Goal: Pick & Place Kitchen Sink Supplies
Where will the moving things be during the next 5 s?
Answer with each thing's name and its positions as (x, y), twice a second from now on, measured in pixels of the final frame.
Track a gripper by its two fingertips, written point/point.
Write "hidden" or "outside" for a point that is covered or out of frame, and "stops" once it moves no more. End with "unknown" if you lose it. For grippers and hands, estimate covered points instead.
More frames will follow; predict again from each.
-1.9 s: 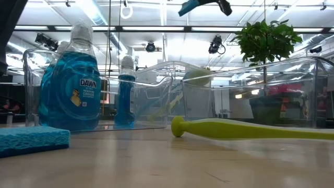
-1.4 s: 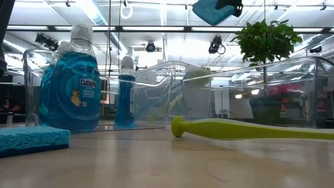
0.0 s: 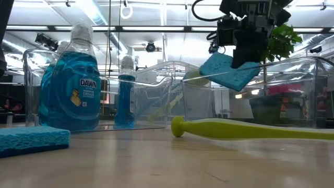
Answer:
blue sponge: (230, 72) (219, 103) (222, 121) (223, 123) stops
robot's left gripper: outside outside outside (148, 22)/(150, 17) (140, 34)/(142, 30) stops
robot's right gripper: (233, 69)/(233, 72) (228, 64)/(229, 78) (223, 51)/(225, 65) (216, 48)/(223, 59) (204, 49)/(211, 59) (199, 71)/(206, 80) (192, 89)/(199, 96) (193, 103)/(202, 108) (192, 105)/(199, 109) (193, 104)/(199, 106) (195, 100)/(202, 102)

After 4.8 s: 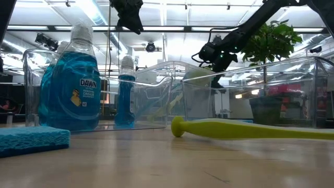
robot's right gripper: (194, 98)/(200, 100) (194, 110)/(203, 113) (192, 114)/(201, 117) (195, 117)/(202, 119) (197, 117)/(202, 119) (201, 119)/(201, 119) (203, 117)/(203, 117) (200, 113)/(201, 113) (195, 115)/(203, 119) (195, 116)/(203, 120) (198, 118)/(202, 120)

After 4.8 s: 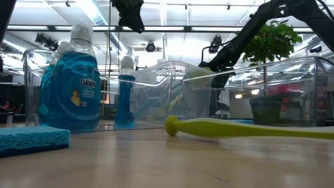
blue sponge: (192, 118) (192, 118) (192, 114) (193, 106) (196, 84) (204, 63) (218, 47) (234, 34) (244, 51) (254, 79) (270, 109)
robot's left gripper: (141, 33)/(144, 30) (142, 33)/(144, 30) (142, 33)/(144, 30) (142, 33)/(144, 30) (142, 33)/(144, 30) (143, 31)/(145, 27) (146, 28)/(148, 25) (149, 26)/(151, 22) (150, 25)/(152, 21) (150, 25)/(152, 21) (150, 16)/(152, 11)
robot's right gripper: (197, 117)/(203, 120) (201, 120)/(201, 120) (200, 114)/(200, 114) (201, 103)/(201, 103) (205, 82)/(205, 82) (215, 60)/(215, 60) (223, 41)/(223, 41) (244, 32)/(244, 32) (255, 49)/(255, 49) (266, 75)/(266, 75) (254, 63)/(261, 77)

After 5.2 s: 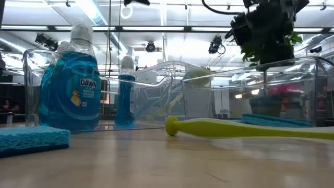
robot's left gripper: (150, 4)/outside outside outside outside outside outside outside outside outside outside outside
robot's right gripper: (254, 52)/(262, 71) outside/(248, 24) outside outside outside outside outside outside outside outside outside

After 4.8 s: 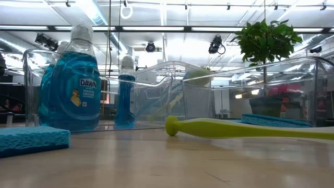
blue dish soap bottle: hidden hidden hidden (284, 27) (251, 33) (200, 29) (172, 33) (156, 47) (151, 70) (150, 78) (150, 80)
robot's right gripper: outside outside outside outside (258, 3)/(250, 12) (216, 7)/(211, 14) outside/(182, 9) (164, 15)/(167, 25) (160, 46)/(164, 53) (156, 54)/(161, 59) (157, 51)/(162, 58)

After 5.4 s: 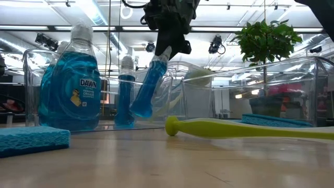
robot's right gripper: (158, 56)/(162, 62) (159, 57)/(163, 63) (155, 51)/(159, 61) (151, 28)/(154, 41) (172, 1)/(174, 11) outside/(184, 10) outside/(207, 3) (224, 3)/(224, 15) (225, 2)/(225, 14) (225, 3)/(225, 15) (226, 5)/(226, 17)

